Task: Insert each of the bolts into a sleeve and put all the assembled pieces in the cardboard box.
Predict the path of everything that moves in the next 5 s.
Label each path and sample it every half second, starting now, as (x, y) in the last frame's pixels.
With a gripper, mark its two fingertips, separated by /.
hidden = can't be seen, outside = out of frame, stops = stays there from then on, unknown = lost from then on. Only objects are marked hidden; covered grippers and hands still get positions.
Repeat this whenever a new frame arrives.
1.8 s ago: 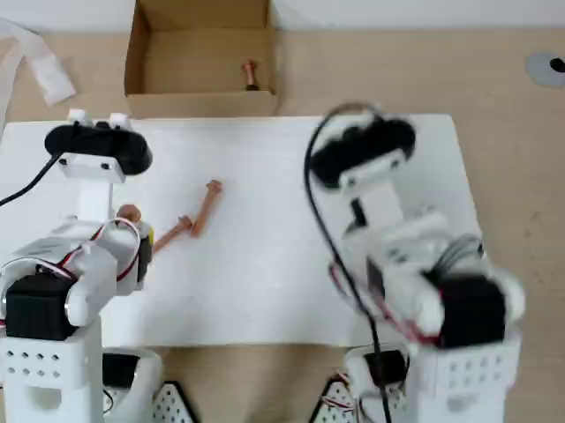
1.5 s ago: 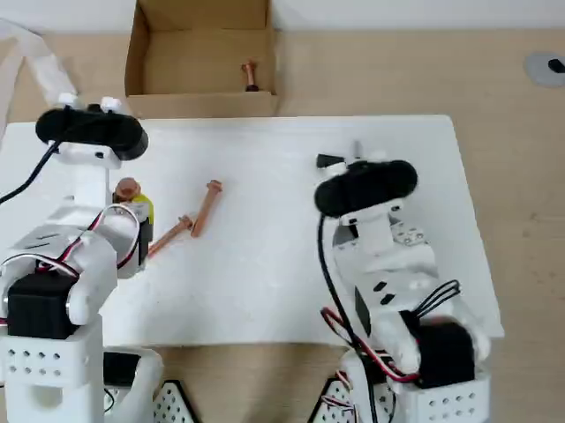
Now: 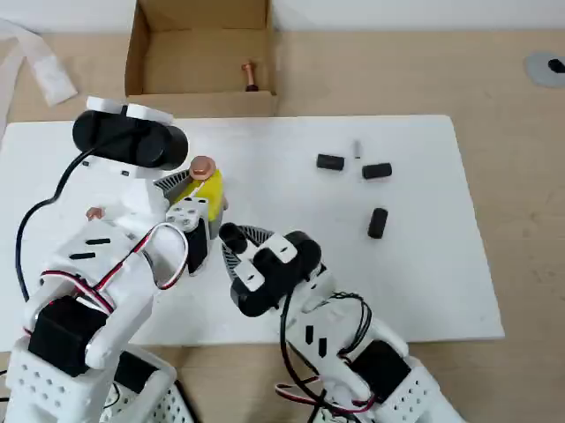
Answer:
copper bolt: (207, 183) (208, 185) (214, 184) (214, 189) (218, 196) (221, 200) (225, 205) (220, 193) (217, 186) (216, 187) (220, 193)
black sleeve: (233, 237) (233, 232) (239, 228) stops
left gripper: (195, 172)/(215, 172) (197, 174)/(217, 173) (202, 172)/(223, 172) (200, 175)/(223, 177) (204, 182)/(227, 184) (208, 187)/(230, 189) (212, 193)/(232, 195) (207, 181)/(228, 182) (205, 174)/(226, 174) (204, 175)/(226, 174) (207, 181)/(229, 181)
right gripper: (224, 241)/(242, 227) (222, 236)/(240, 220) (228, 232)/(245, 216) stops

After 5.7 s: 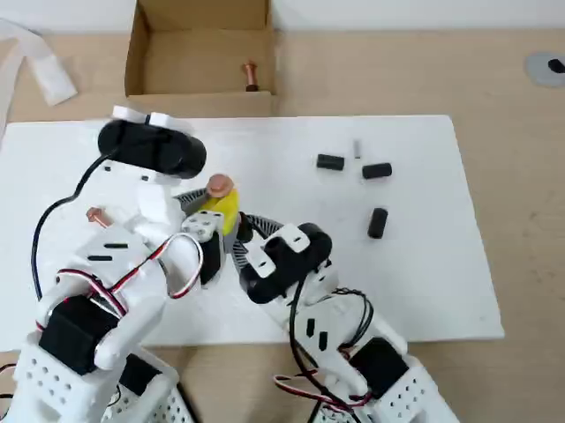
copper bolt: (225, 202) (242, 216) hidden hidden hidden hidden (233, 65) (235, 72) (238, 84) stops
black sleeve: (243, 227) (248, 227) hidden hidden hidden hidden hidden hidden (254, 81) stops
left gripper: (212, 189)/(233, 189) (213, 209)/(253, 213) (181, 210)/(218, 214) (129, 200)/(145, 200) (118, 201)/(129, 201) (118, 202)/(128, 202) (107, 204)/(127, 200) (91, 207)/(105, 223) (74, 211)/(67, 262) (71, 201)/(65, 252) (87, 190)/(78, 234)
right gripper: (233, 234)/(250, 216) (240, 228)/(257, 212) (241, 182)/(257, 170) (237, 109)/(252, 102) (235, 48)/(250, 44) (238, 58)/(253, 54) (237, 67)/(265, 59) (241, 60)/(273, 50) (248, 45)/(278, 35) (249, 47)/(279, 37) (248, 54)/(276, 44)

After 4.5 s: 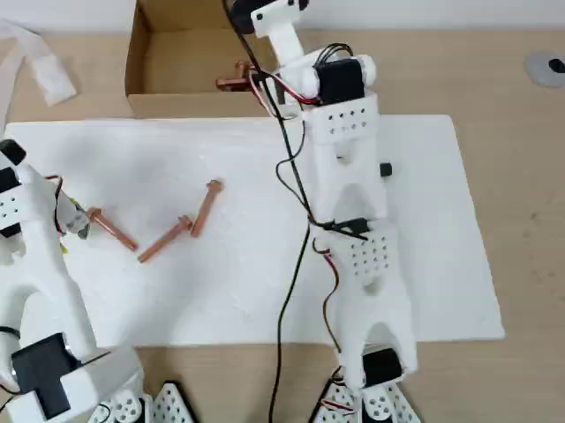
copper bolt: (112, 228) (112, 228) (112, 228) (110, 234) (110, 233) (105, 235) (87, 230) (105, 219) (108, 214) stops
left gripper: (71, 201)/(65, 252) (87, 190)/(78, 234) (89, 189)/(78, 229) (108, 224)/(94, 245) (106, 225)/(92, 247) (102, 226)/(91, 241) (84, 216)/(73, 224) (105, 201)/(94, 207) (108, 195)/(96, 201) stops
right gripper: (249, 47)/(279, 37) (248, 54)/(276, 44) (248, 54)/(276, 44) (248, 54)/(276, 44) (248, 54)/(276, 44) (248, 54)/(276, 44) (283, 116)/(312, 108) (322, 161)/(354, 152) (345, 169)/(379, 165) (361, 185)/(399, 185) (369, 207)/(410, 207)

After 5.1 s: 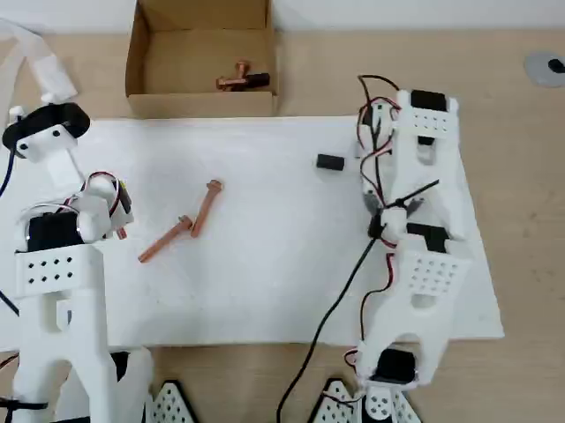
copper bolt: (110, 213) (110, 213) (115, 213) (117, 214) (117, 214) (117, 214) (117, 214) (115, 207) (114, 172) (164, 150) (195, 147)
black sleeve: (378, 223) (378, 223) hidden hidden hidden (377, 226) (376, 227) (375, 229) hidden hidden (344, 189)
left gripper: (110, 196)/(98, 202) (110, 196)/(98, 202) (115, 194)/(102, 200) (116, 195)/(104, 201) (117, 196)/(104, 202) (117, 196)/(104, 202) (117, 196)/(104, 202) (111, 189)/(105, 193) (102, 160)/(117, 155) (156, 143)/(172, 141) (187, 142)/(203, 143)
right gripper: (371, 211)/(411, 211) (374, 197)/(411, 199) (366, 228)/(403, 229) (364, 233)/(400, 239) (364, 230)/(398, 237) (365, 228)/(396, 233) (366, 227)/(391, 232) (369, 217)/(387, 220) (378, 174)/(395, 174) (387, 185)/(404, 185) (353, 186)/(371, 182)

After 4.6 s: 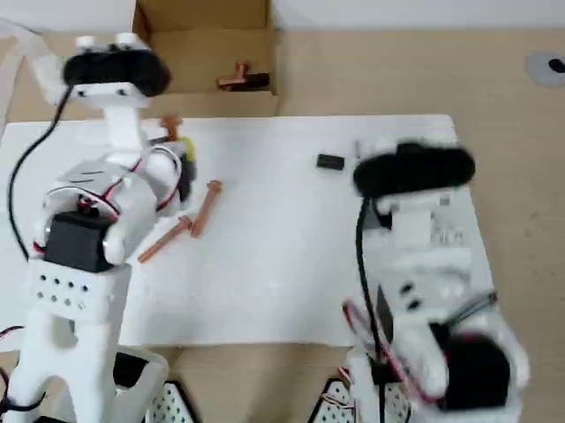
copper bolt: (174, 145) (200, 148) (233, 140) (246, 143) (247, 160) (245, 164) (251, 163) (251, 167) (256, 179) (270, 179) (265, 85)
black sleeve: hidden (344, 189) (284, 196) (259, 207) (260, 208) (260, 208) (260, 209) (260, 209) (262, 208) (271, 187) (268, 94)
left gripper: (167, 139)/(183, 138) (193, 143)/(208, 144) (225, 130)/(243, 133) (238, 133)/(256, 137) (237, 151)/(257, 153) (235, 154)/(256, 157) (242, 152)/(260, 156) (242, 159)/(262, 164) (237, 175)/(261, 181) (198, 181)/(219, 186) (112, 175)/(121, 175)
right gripper: (389, 188)/(406, 188) (344, 185)/(363, 181) (274, 195)/(293, 183) (248, 209)/(267, 191) (249, 211)/(267, 191) (249, 212)/(268, 191) (251, 212)/(269, 191) (250, 212)/(269, 192) (251, 210)/(271, 191) (259, 182)/(280, 167) (255, 90)/(275, 79)

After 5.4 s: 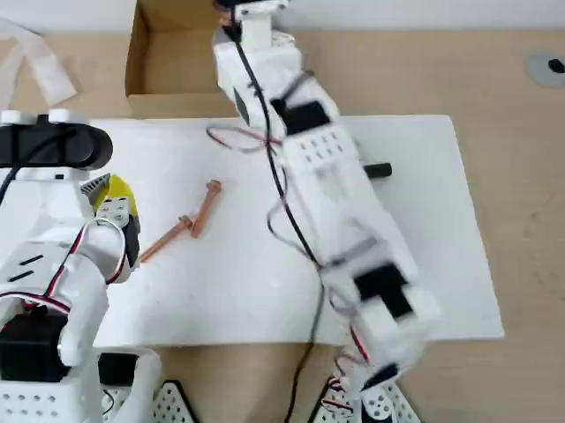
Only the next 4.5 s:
copper bolt: (227, 22) hidden hidden hidden (265, 77) stops
black sleeve: (232, 33) hidden hidden hidden (264, 92) stops
left gripper: (108, 175)/(116, 175) (108, 175)/(116, 175) (110, 185)/(137, 184) (136, 204)/(163, 207) (162, 221)/(189, 238) (158, 231)/(185, 251) (151, 228)/(176, 246) (151, 229)/(175, 247) (162, 215)/(185, 229) (173, 220)/(192, 230)
right gripper: (222, 32)/(240, 24) (234, 47)/(250, 41) (233, 63)/(265, 52) (266, 34)/(300, 25) (350, 0)/(383, 0) (412, 0)/(445, 0) (416, 0)/(450, 2) (418, 0)/(452, 3) (418, 0)/(452, 3) (413, 15)/(448, 18)

